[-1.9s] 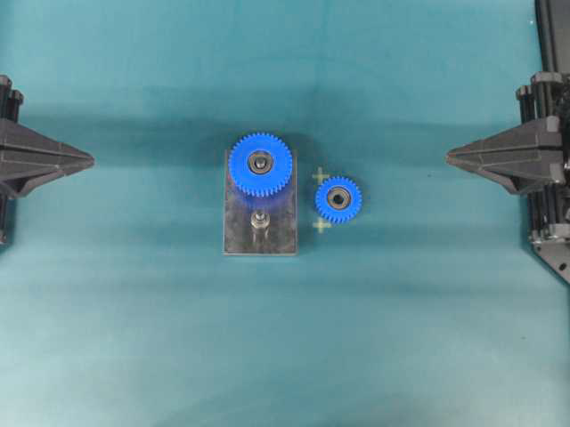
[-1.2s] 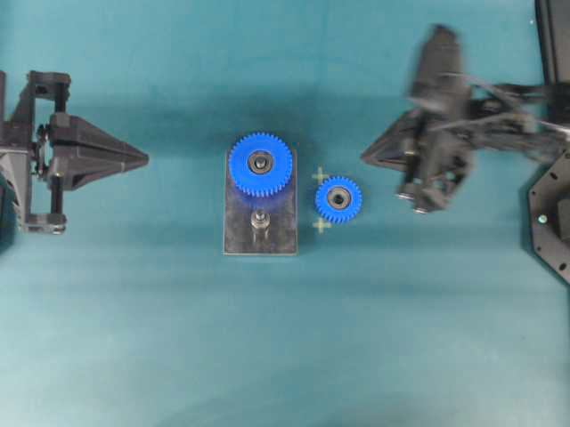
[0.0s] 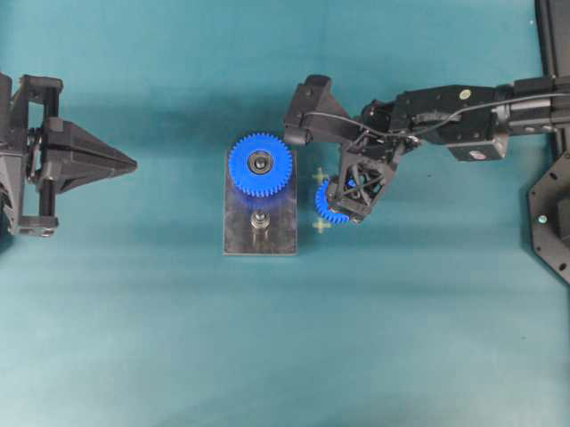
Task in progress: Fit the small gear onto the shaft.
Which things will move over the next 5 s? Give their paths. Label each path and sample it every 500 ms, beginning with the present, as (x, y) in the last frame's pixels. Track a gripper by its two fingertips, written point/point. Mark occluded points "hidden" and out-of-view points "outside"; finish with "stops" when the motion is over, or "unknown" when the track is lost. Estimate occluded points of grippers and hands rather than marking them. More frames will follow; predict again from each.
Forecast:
small blue gear: (338, 199) (339, 199) (332, 199) (300, 201) (272, 205) (261, 213) stops
robot's left gripper: (144, 165)/(144, 168) (144, 165)/(144, 167) (141, 169)/(141, 171) (141, 170)/(141, 172) (140, 169)/(140, 172) (124, 167)/(124, 169) stops
robot's right gripper: (333, 203)/(348, 163) (340, 206)/(354, 168) (342, 195)/(348, 177) (316, 188)/(324, 169) (275, 201)/(282, 181) (261, 207)/(267, 188) (260, 211)/(266, 191) (258, 211)/(265, 191) (261, 216)/(270, 188) (258, 222)/(271, 183) (292, 237)/(311, 203)

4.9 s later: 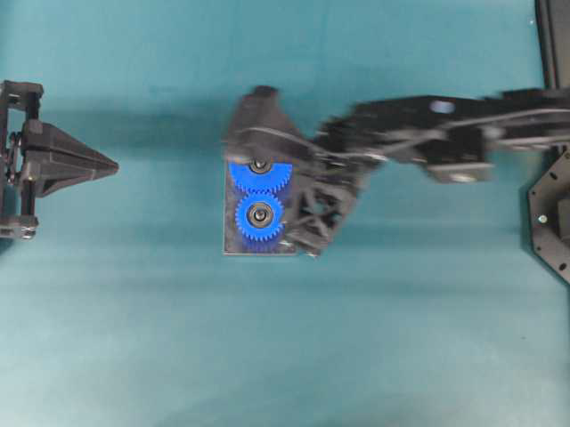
robot's left gripper: (125, 167)/(125, 170) (125, 167)/(125, 170) (124, 167)/(124, 170) (120, 169)/(120, 171) (119, 170)/(118, 172) (113, 170)/(113, 172) (109, 168)/(109, 171) stops
robot's right gripper: (292, 232)/(308, 193) (296, 222)/(320, 208) (268, 209)/(290, 209) (263, 231)/(279, 231) (253, 245)/(266, 245) (266, 251)/(280, 251) (292, 222)/(303, 223) (280, 204)/(283, 204) (282, 265)/(284, 264) (287, 246)/(289, 246) (324, 212)/(326, 211)

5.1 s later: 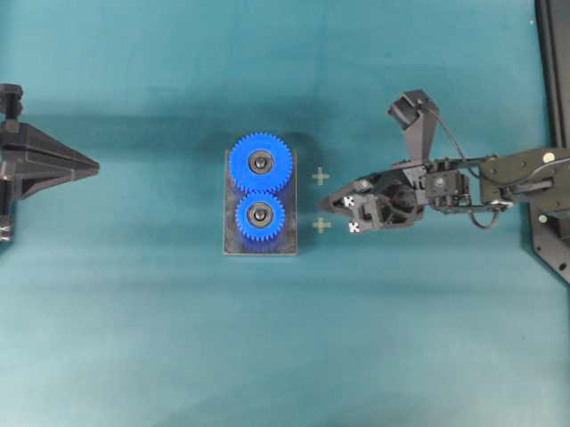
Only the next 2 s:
robot's right gripper: (324, 210)/(327, 209) (277, 203)/(279, 202) (290, 264)/(292, 263) (336, 222)/(339, 219) (333, 236)/(347, 208)

